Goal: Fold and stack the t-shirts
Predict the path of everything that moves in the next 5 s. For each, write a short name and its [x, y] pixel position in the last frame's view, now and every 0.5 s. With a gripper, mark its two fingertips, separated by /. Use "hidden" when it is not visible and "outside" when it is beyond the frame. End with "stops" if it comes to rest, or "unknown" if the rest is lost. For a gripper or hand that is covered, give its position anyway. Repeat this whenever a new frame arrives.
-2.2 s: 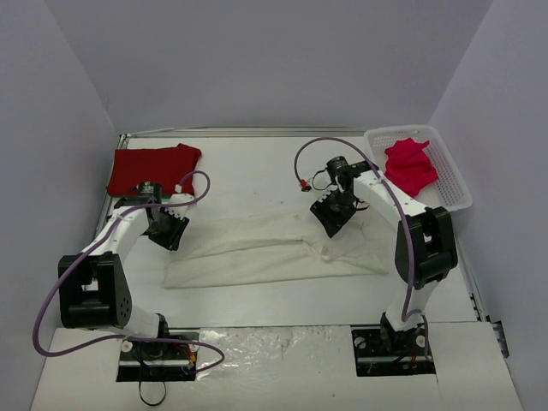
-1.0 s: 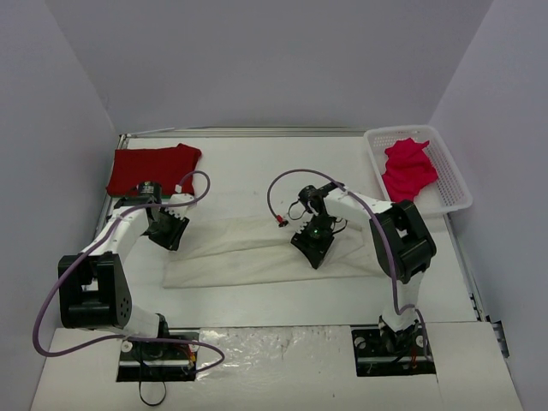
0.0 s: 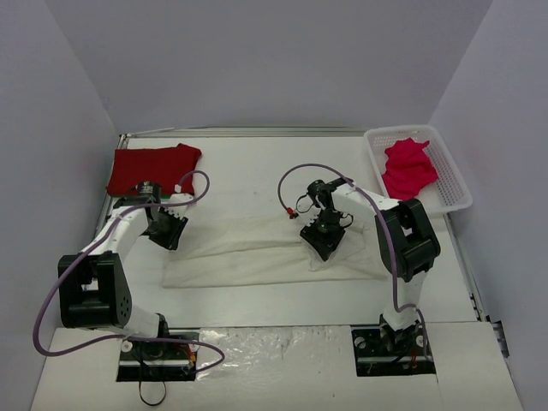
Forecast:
white t-shirt: [276, 252] [276, 252] [276, 252] [276, 252] [276, 249] [276, 243] [271, 231] [265, 227] [268, 231] [274, 236] [280, 240]
robot's left gripper: [171, 246]/[175, 248] [184, 256]/[184, 256] [186, 259]/[186, 259] [186, 259]/[186, 259] [186, 259]/[186, 259] [187, 258]/[187, 258] [207, 256]/[207, 256] [234, 261]/[234, 261] [248, 272]/[248, 272] [279, 282]/[279, 282] [299, 285]/[299, 285]
robot's right gripper: [325, 260]/[330, 253] [330, 257]/[336, 251] [338, 257]/[344, 251] [346, 267]/[353, 260] [350, 263]/[357, 255] [343, 228]/[351, 222] [332, 198]/[343, 191] [313, 181]/[331, 168] [299, 174]/[318, 160] [295, 173]/[314, 158] [293, 173]/[311, 159]

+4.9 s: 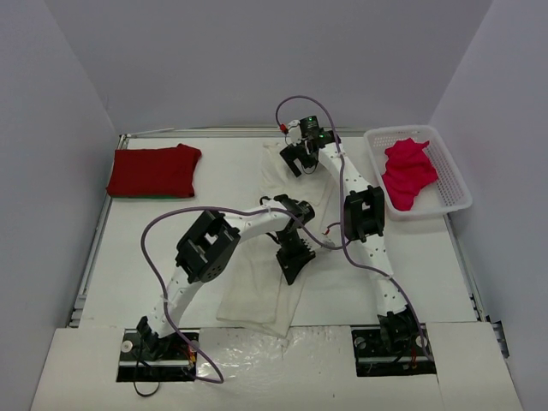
white t-shirt: [279, 240] [282, 240] [285, 240] [286, 241] [286, 241] [286, 241] [286, 241] [286, 241] [287, 226] [287, 212] [284, 203]
robot's left gripper: [292, 285]/[292, 285] [313, 285]/[313, 285] [304, 263]/[308, 276] [265, 194]/[278, 219] [186, 187]/[209, 204] [177, 198]/[201, 212] [180, 201]/[203, 215] [181, 204]/[204, 219] stops
robot's right gripper: [295, 173]/[313, 158] [285, 175]/[303, 160] [289, 148]/[310, 133] [315, 137]/[341, 121] [315, 224]/[315, 224] [297, 256]/[297, 256] [292, 264]/[292, 264] [289, 262]/[289, 262] [292, 245]/[292, 245] [291, 225]/[291, 225] [289, 216]/[289, 216]

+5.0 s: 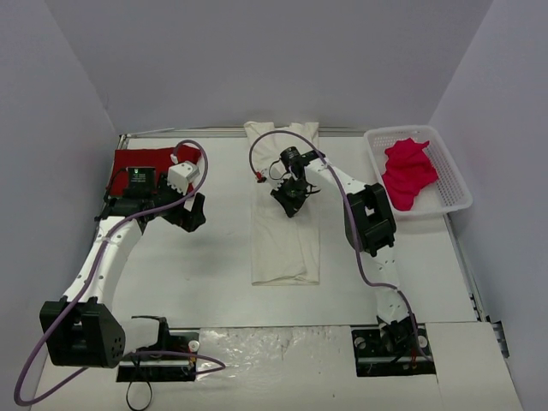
robot's left gripper: [182, 205]/[204, 219] [183, 198]/[204, 214] [175, 208]/[197, 224] [164, 208]/[190, 224] [165, 217]/[190, 230] [170, 222]/[194, 236] [176, 229]/[197, 244] [178, 233]/[199, 248] [179, 234]/[199, 249] [181, 235]/[200, 251] [220, 242]/[230, 268]
robot's right gripper: [289, 216]/[289, 216] [292, 214]/[297, 204] [327, 234]/[340, 216] [351, 222]/[375, 207] [370, 203]/[400, 195] [363, 204]/[391, 194] [364, 211]/[392, 200] [362, 214]/[390, 203] stops

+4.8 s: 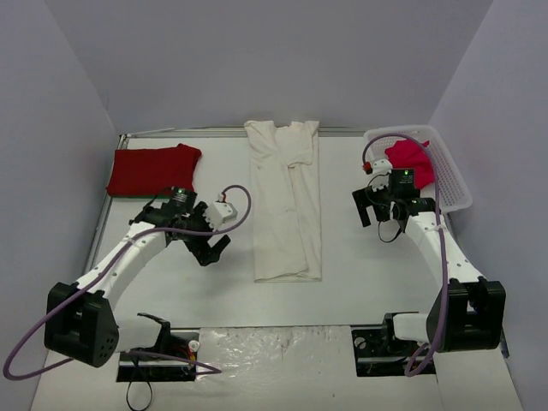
robot's left gripper: [203, 237]/[217, 259] [248, 251]/[250, 281] [256, 253]/[257, 282] [258, 257]/[257, 286] [257, 264]/[257, 280] [257, 270]/[257, 272] [257, 273]/[257, 273] [258, 273]/[258, 273] [259, 269]/[259, 269] stops
robot's right gripper: [363, 216]/[391, 205] [367, 217]/[395, 207] [374, 217]/[402, 209] [374, 218]/[402, 210] [375, 218]/[403, 210] [375, 218]/[403, 210] [369, 218]/[396, 209] [352, 232]/[372, 210] [334, 269]/[338, 242] [315, 275]/[314, 261] [312, 284]/[311, 271]

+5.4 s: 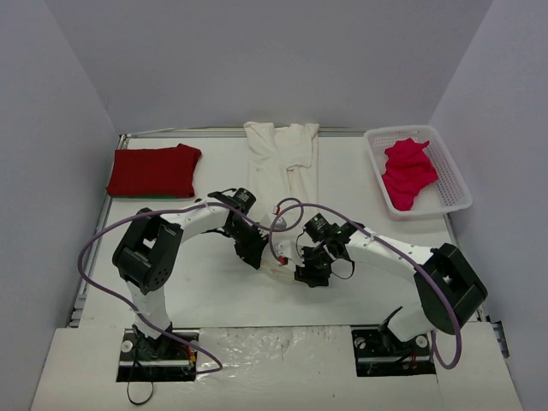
white t-shirt: [284, 203] [284, 203] [285, 201] [285, 198] [285, 199] [286, 203] [286, 203] [286, 199] [286, 195] stops
robot's left gripper: [258, 267]/[258, 267] [258, 268]/[258, 268] [256, 267]/[256, 267] [253, 265]/[253, 265] [251, 266]/[251, 266] [251, 268]/[251, 268] [252, 269]/[252, 270] [251, 247]/[251, 248] [257, 206]/[257, 206] [255, 197]/[255, 197] [246, 193]/[249, 203]
robot's right gripper: [309, 286]/[308, 273] [309, 286]/[308, 276] [307, 277]/[307, 277] [315, 265]/[315, 265] [316, 264]/[316, 264] [320, 261]/[320, 261] [323, 261]/[323, 261] [320, 243]/[320, 243] [319, 207]/[319, 207] [312, 193]/[312, 193] [312, 185]/[313, 179]

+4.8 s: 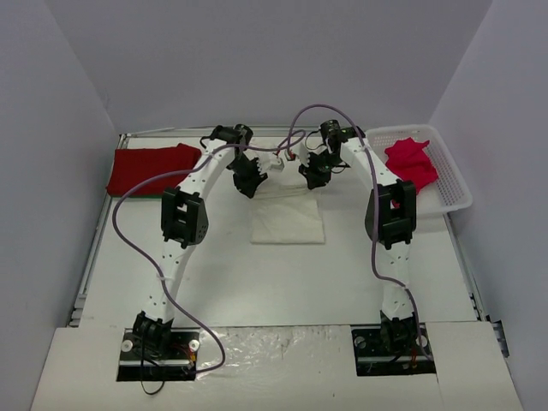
robot's left gripper: [252, 196]/[252, 198] [246, 188]/[249, 201] [244, 223]/[246, 240] [252, 227]/[256, 245] [250, 234]/[253, 247] [252, 241]/[252, 241] [251, 248]/[251, 248] stops
robot's right gripper: [309, 187]/[309, 186] [316, 187]/[318, 181] [328, 211]/[331, 204] [328, 223]/[331, 216] [329, 223]/[333, 216] [332, 235]/[335, 228] [325, 249]/[327, 240] [317, 257]/[317, 249] [310, 254]/[310, 250] [310, 249]/[310, 249] [318, 248]/[318, 248]

